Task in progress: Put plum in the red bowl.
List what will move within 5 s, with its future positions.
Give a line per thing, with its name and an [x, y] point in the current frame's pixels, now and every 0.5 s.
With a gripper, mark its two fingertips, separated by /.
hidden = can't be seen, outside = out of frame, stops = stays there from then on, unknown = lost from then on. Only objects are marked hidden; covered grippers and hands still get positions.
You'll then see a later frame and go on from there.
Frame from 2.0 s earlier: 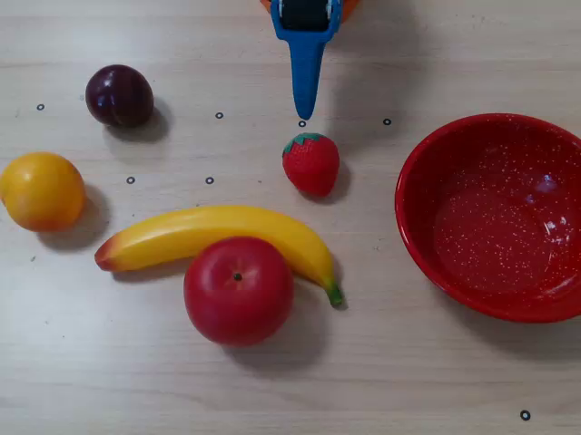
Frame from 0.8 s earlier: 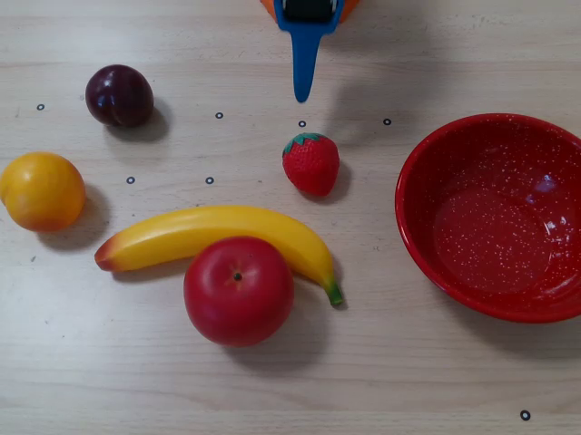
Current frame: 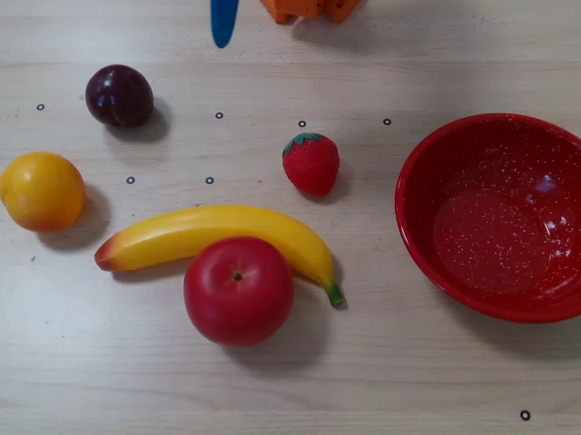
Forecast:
blue gripper: [221, 46]/[223, 42] [119, 53]/[130, 21] [67, 96]/[96, 24] [77, 86]/[117, 16] [86, 109]/[121, 39] [73, 124]/[110, 55] [82, 132]/[114, 61] [92, 141]/[119, 68] [96, 151]/[117, 73] [109, 161]/[122, 79] [117, 162]/[122, 80]

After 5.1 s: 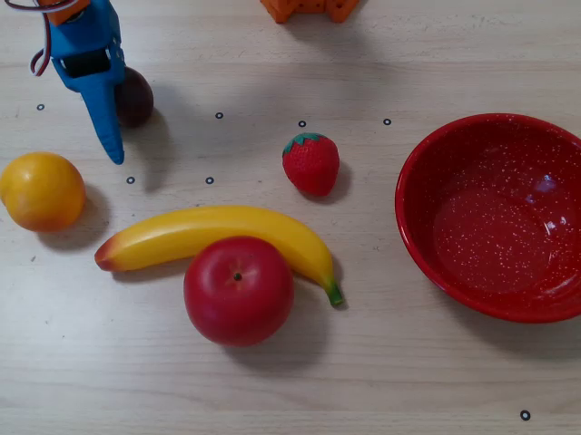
dark purple plum: [121, 97] [116, 92] [111, 88] [126, 87] [170, 93] [290, 84] [490, 85] [496, 159] [510, 200] [525, 242] [528, 250]
blue gripper: [119, 162]/[123, 81] [120, 150]/[119, 76] [120, 137]/[116, 72] [138, 136]/[133, 75] [183, 151]/[178, 88] [307, 141]/[290, 82] [547, 116]/[454, 85] [547, 192]/[462, 162] [545, 192]/[469, 165] [542, 192]/[476, 167] [473, 172]/[427, 152]

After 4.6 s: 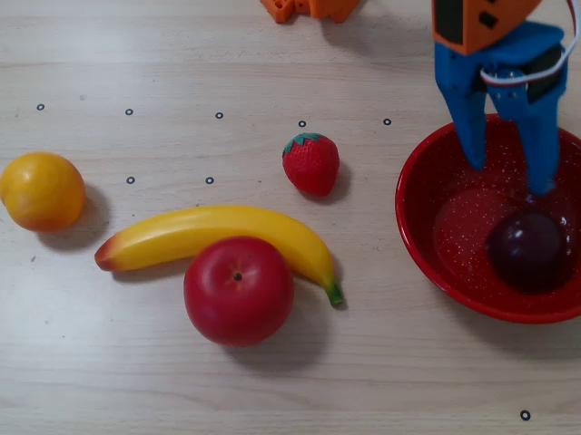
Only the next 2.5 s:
blue gripper: [541, 192]/[478, 168] [455, 167]/[415, 149] [370, 141]/[352, 129] [302, 120]/[302, 114] stops

